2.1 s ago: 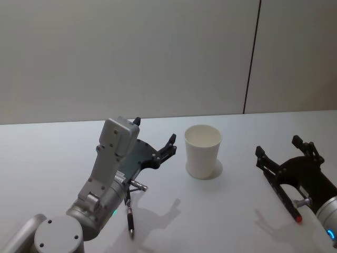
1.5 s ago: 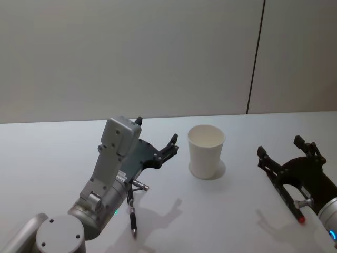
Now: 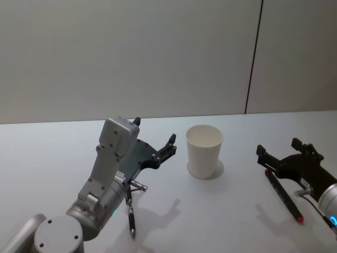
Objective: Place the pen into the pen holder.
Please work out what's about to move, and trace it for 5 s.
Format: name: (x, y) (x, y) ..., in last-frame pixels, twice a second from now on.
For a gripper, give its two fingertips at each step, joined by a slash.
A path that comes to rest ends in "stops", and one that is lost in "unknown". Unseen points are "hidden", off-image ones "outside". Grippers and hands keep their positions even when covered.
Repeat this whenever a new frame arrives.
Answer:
robot's right gripper: (259, 150)/(293, 142) (264, 158)/(296, 153) (268, 166)/(299, 161) (268, 169)/(297, 163) (269, 171)/(297, 166) (263, 174)/(290, 168) (257, 175)/(283, 167) (254, 177)/(279, 169) (253, 180)/(278, 171) (259, 182)/(274, 177) (267, 182)/(272, 181)

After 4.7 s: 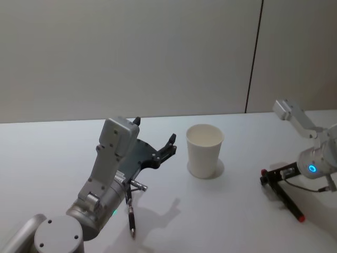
black marker with red ends: (283, 196) (283, 196) (283, 182) (280, 164) (277, 146) (273, 126) (265, 106) (251, 94) (235, 85) (222, 93) (215, 100)
robot's right gripper: (263, 182)/(273, 179) (268, 182)/(272, 180) (266, 169)/(271, 167) (264, 148)/(269, 146) (263, 130)/(268, 127) (260, 109)/(265, 106) (254, 90)/(259, 86) (244, 72)/(250, 68) (229, 70)/(235, 66) (214, 77)/(220, 74) (207, 86)/(212, 83)

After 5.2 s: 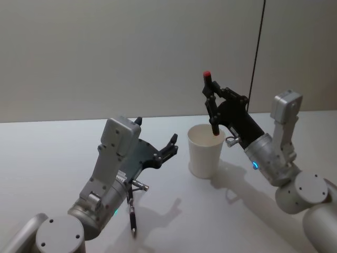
black marker with red ends: (212, 103) (197, 141) (200, 140) (198, 141) stops
robot's left gripper: (138, 121)/(172, 138) (138, 121)/(172, 138) (138, 121)/(172, 138) (138, 121)/(172, 138) (138, 121)/(172, 138) (138, 121)/(172, 138) (138, 121)/(172, 138) (138, 121)/(172, 138) (138, 122)/(172, 139) (131, 126)/(165, 142) (120, 140)/(153, 154)
robot's right gripper: (205, 88)/(210, 85) (196, 93)/(207, 86) (189, 97)/(214, 83) (197, 97)/(225, 82) (217, 97)/(246, 84) (241, 104)/(272, 92) (263, 121)/(295, 111) (275, 135)/(307, 126) (279, 141)/(311, 132) stops

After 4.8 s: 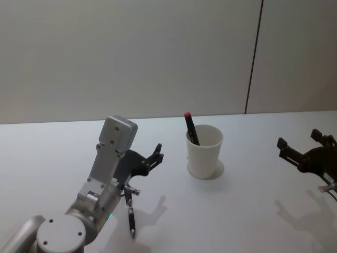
black and silver pen: (130, 211) (130, 211) (130, 211) (130, 211) (130, 211) (130, 211) (129, 211) (127, 210) (124, 205) (124, 194) (129, 169)
robot's left gripper: (124, 133)/(158, 148) (114, 151)/(148, 165) (110, 171)/(144, 183) (108, 185)/(141, 195) (105, 196)/(138, 205) (105, 204)/(138, 212) (109, 208)/(135, 215) (117, 212)/(130, 215) (120, 213)/(125, 214) (117, 200)/(122, 201) (116, 174)/(121, 176)

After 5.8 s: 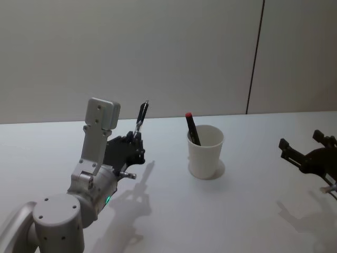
black and silver pen: (137, 129) (158, 118) (184, 117) (211, 121) (232, 124) (240, 125) (246, 125) stops
robot's left gripper: (130, 137)/(136, 138) (151, 127)/(156, 129) (176, 127)/(181, 129) (201, 131)/(205, 134) (221, 132)/(225, 136) (231, 132)/(235, 136) (233, 132)/(237, 136) stops
robot's right gripper: (280, 143)/(313, 134) (280, 143)/(313, 134) (280, 143)/(313, 134) (280, 143)/(313, 134) (280, 143)/(313, 134) (280, 143)/(313, 134) (280, 143)/(312, 133) (279, 140)/(311, 130) (280, 140)/(309, 130) (280, 132)/(306, 125) (270, 123)/(294, 121)

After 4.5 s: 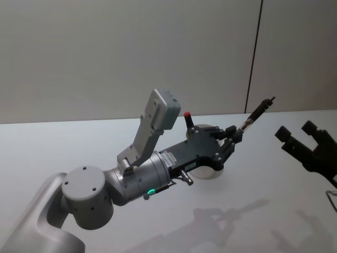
robot's left gripper: (234, 132)/(238, 136) (234, 132)/(238, 136) (234, 132)/(238, 136) (234, 132)/(238, 136) (234, 132)/(238, 136) (234, 132)/(238, 136) (234, 132)/(238, 136) (234, 132)/(238, 136) (234, 132)/(238, 136) (234, 132)/(239, 136) (231, 125)/(246, 142)
robot's right gripper: (280, 132)/(306, 125) (270, 123)/(294, 121) (263, 112)/(285, 116) (257, 104)/(277, 113) (248, 104)/(268, 114) (238, 106)/(258, 116) (241, 106)/(256, 114) (254, 105)/(260, 108) (261, 102)/(264, 104) stops

